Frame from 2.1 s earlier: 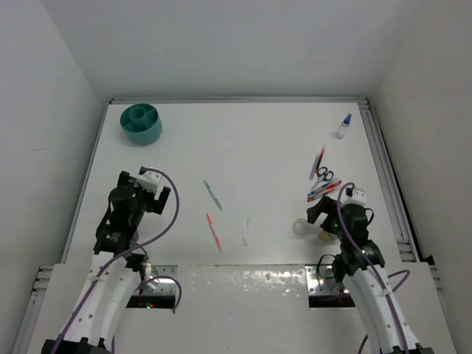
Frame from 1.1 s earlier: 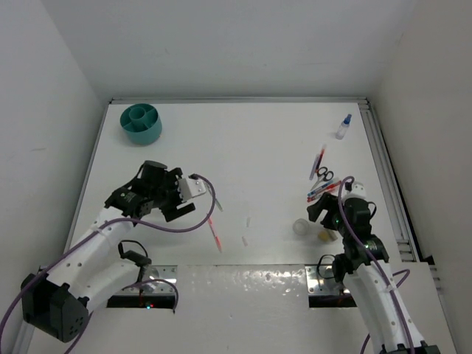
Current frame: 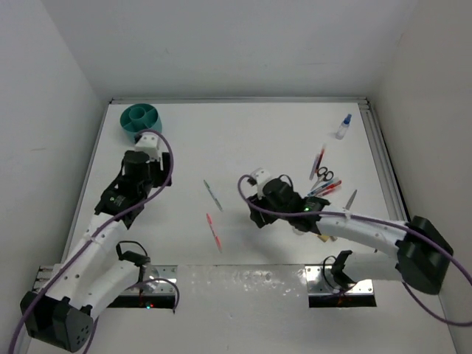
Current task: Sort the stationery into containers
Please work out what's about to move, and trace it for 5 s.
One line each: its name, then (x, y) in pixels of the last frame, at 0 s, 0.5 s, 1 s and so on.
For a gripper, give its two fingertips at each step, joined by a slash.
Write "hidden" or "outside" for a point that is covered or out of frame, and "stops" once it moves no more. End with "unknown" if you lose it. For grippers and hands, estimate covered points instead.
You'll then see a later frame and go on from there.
red pen: (214, 232) (214, 232) (212, 230) (232, 217) (262, 209) (299, 214) (303, 216) (303, 216) (302, 215) (291, 210) (265, 206)
clear pinkish pen cap: (245, 241) (245, 241) (245, 241) (245, 241) (245, 241) (245, 241) hidden hidden hidden hidden (225, 175)
robot's left gripper: (146, 167)/(165, 168) (117, 170)/(137, 164) (114, 168)/(135, 162) (124, 162)/(144, 159) (178, 169)/(190, 175) (236, 212)/(231, 227) (246, 234)/(238, 242) (248, 238)/(244, 243) (249, 237)/(249, 237) (229, 178)/(229, 179) (223, 172)/(223, 172)
robot's right gripper: (251, 216)/(262, 208) (212, 234)/(221, 223) (209, 235)/(213, 231) (220, 232)/(220, 232) (272, 212)/(272, 212) (301, 213)/(301, 213) (303, 216)/(303, 216) (303, 216)/(303, 216) (303, 216)/(303, 216) (291, 210)/(291, 210) (262, 206)/(262, 206)

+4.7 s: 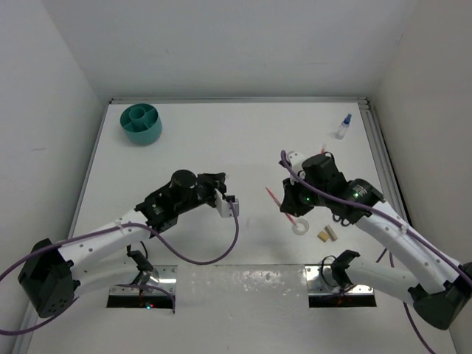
red pen: (281, 206) (256, 206) (251, 204) (248, 202) stops
robot's right gripper: (281, 207)/(281, 207) (257, 206)/(257, 206) (250, 204)/(250, 204) stops

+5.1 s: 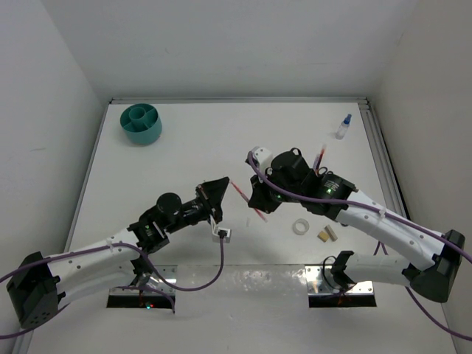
red pen: (249, 201) (250, 207) (249, 209) (247, 211) (245, 210) (246, 211) (249, 213) (249, 211) (247, 207) (243, 204) (239, 199)
clear pinkish pen cap: (230, 181) (233, 190) (234, 192) (235, 194) (233, 194) (234, 197) (236, 200) (234, 198) (232, 195) (228, 191) (223, 186)
robot's left gripper: (228, 180)/(228, 180) (232, 190)/(232, 190) (233, 193)/(233, 193) (235, 195)/(235, 195) (233, 194)/(233, 195) (237, 202)/(236, 202) (236, 201)/(236, 201) (234, 199)/(234, 200) (232, 195)/(231, 195) (231, 194)/(231, 194) (239, 196)/(236, 205)
robot's right gripper: (249, 202)/(249, 202) (249, 206)/(249, 206) (248, 208)/(248, 208) (247, 209)/(247, 209) (245, 209)/(245, 209) (239, 207)/(243, 204) (243, 210)/(251, 202) (252, 218)/(252, 218) (247, 213)/(247, 213) (246, 212)/(246, 212) (239, 204)/(239, 204)

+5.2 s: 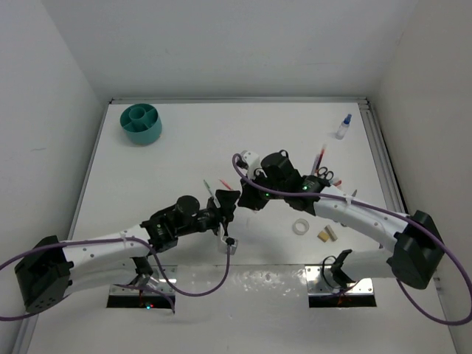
red pen: (238, 195) (240, 199) (236, 198) (236, 191) (227, 157) (199, 104) (158, 92) (146, 91) (152, 101) (154, 107) (154, 113)
robot's left gripper: (240, 194)/(236, 204) (240, 193)/(237, 201) (243, 198)/(243, 199) (241, 193)/(241, 194) (235, 152)/(236, 153) (195, 93)/(196, 93) (141, 72)/(142, 72) (151, 88)/(152, 88) (156, 96)/(157, 97) (155, 99)/(157, 100) (148, 98)/(159, 102)
robot's right gripper: (239, 202)/(239, 202) (241, 206)/(241, 206) (241, 208)/(243, 207) (254, 199)/(270, 184) (273, 176)/(295, 163) (255, 165)/(274, 153) (246, 144)/(261, 136) (239, 133)/(254, 127) (243, 132)/(259, 126) stops

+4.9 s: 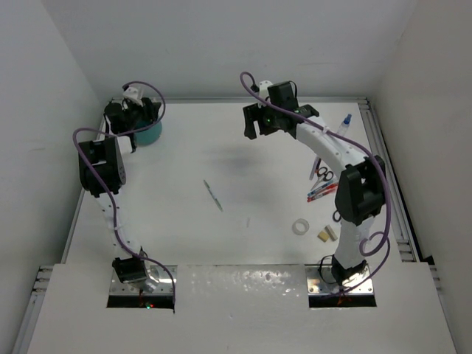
green pen: (213, 195) (213, 195) (213, 195) (213, 195) (213, 195) (213, 195) (212, 194) (207, 194) hidden (184, 166) (181, 164)
robot's left gripper: (149, 99)/(158, 102) (151, 83)/(161, 90) (200, 159)/(201, 172) (206, 177)/(210, 187) (198, 177)/(207, 179) (205, 191)/(215, 192) (208, 191)/(214, 191) (208, 192)/(208, 192) (191, 168)/(191, 168) (181, 166)/(181, 166) (180, 164)/(180, 164)
robot's right gripper: (246, 133)/(263, 127) (254, 151)/(273, 144) (267, 199)/(282, 195) (270, 209)/(284, 208) (266, 212)/(280, 210) (269, 215)/(283, 214) (274, 219)/(289, 217) (271, 219)/(286, 217) (250, 218)/(258, 216) (245, 226)/(250, 225) (244, 223)/(249, 222)

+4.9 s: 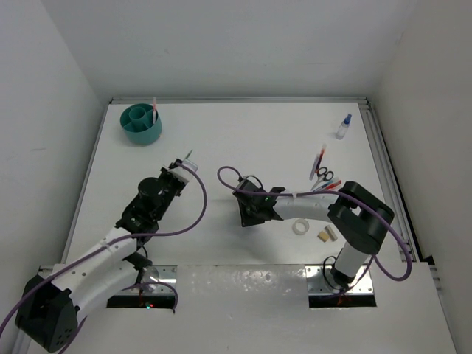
green pen: (181, 164) (182, 168) (189, 184) (203, 194) (208, 195) (211, 196) stops
clear greyish pen cap: hidden hidden hidden (243, 214) (242, 216) (236, 213) (233, 213) (232, 212) stops
robot's left gripper: (180, 164)/(180, 164) (180, 167)/(181, 167) (190, 185)/(190, 185) (204, 196)/(204, 196) (210, 196)/(210, 196) (212, 197)/(212, 197) stops
robot's right gripper: (244, 223)/(249, 222) (246, 221)/(249, 220) (253, 225)/(253, 225) (248, 215)/(248, 215) (245, 216)/(246, 216) (238, 213)/(239, 213) (236, 214)/(236, 214) (234, 213)/(234, 213) (234, 213)/(234, 213) (234, 211)/(235, 211) (233, 209)/(233, 208)

